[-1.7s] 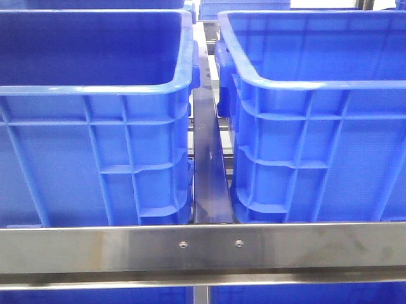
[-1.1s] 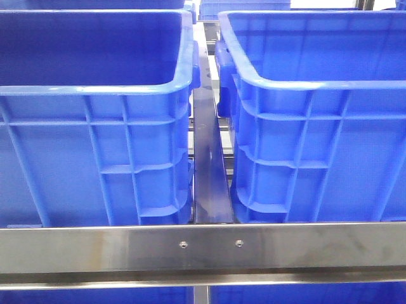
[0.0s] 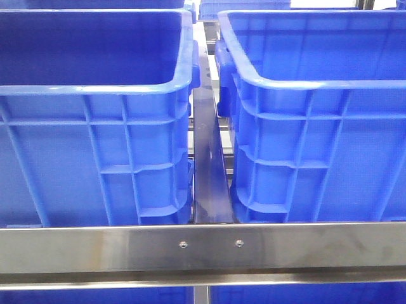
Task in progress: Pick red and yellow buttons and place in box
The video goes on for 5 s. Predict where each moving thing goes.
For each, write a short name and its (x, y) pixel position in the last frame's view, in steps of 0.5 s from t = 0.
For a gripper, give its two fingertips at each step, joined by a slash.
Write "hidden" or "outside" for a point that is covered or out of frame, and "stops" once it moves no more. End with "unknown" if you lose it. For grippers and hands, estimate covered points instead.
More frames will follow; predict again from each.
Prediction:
yellow push button: hidden hidden hidden hidden (27, 96) (61, 29) hidden hidden hidden hidden hidden
left gripper: outside (0, 82)/(34, 70) (0, 120)/(39, 113) (4, 116)/(35, 110) (7, 111)/(31, 107) (47, 49)/(69, 35) outside outside outside outside outside

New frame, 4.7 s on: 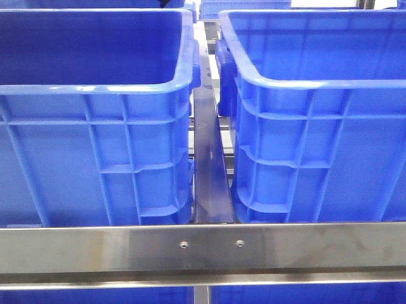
yellow push button: hidden hidden hidden hidden hidden hidden hidden (259, 0) (304, 35) (315, 66) hidden
right gripper: outside outside outside outside outside outside outside outside outside (303, 70)/(323, 69) (306, 86)/(328, 86)

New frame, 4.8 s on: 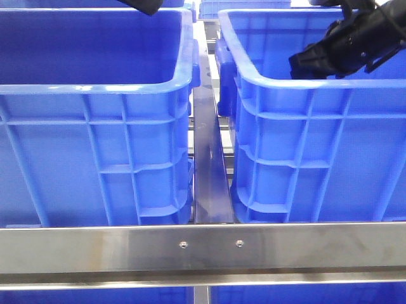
left gripper: outside outside outside outside outside outside outside (33, 51)/(88, 30) (24, 77)/(82, 60) (24, 112)/(84, 98) (39, 127)/(98, 112)
right gripper: (306, 85)/(326, 85) (307, 87)/(330, 87) (298, 89)/(346, 91) (318, 47)/(358, 42) outside outside outside outside outside outside outside

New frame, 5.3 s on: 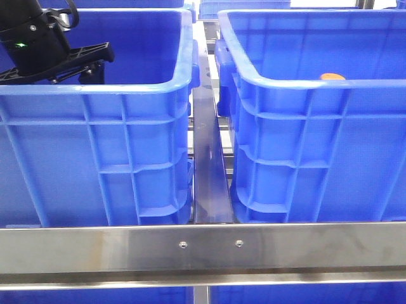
left gripper: (43, 128)/(101, 113) (67, 128)/(100, 118) (77, 95)/(100, 84) (82, 49)/(105, 35) outside outside outside outside outside outside outside

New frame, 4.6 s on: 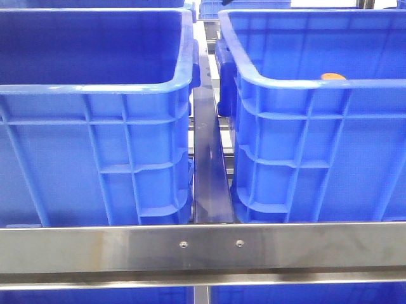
red push button: hidden hidden hidden (402, 27) (391, 50) hidden hidden hidden (389, 94) stops
right gripper: outside outside outside (395, 18)/(405, 16) (381, 39)/(398, 38) (369, 65)/(391, 66) (361, 82)/(393, 84) (358, 76)/(404, 80) (370, 48)/(405, 48) outside outside

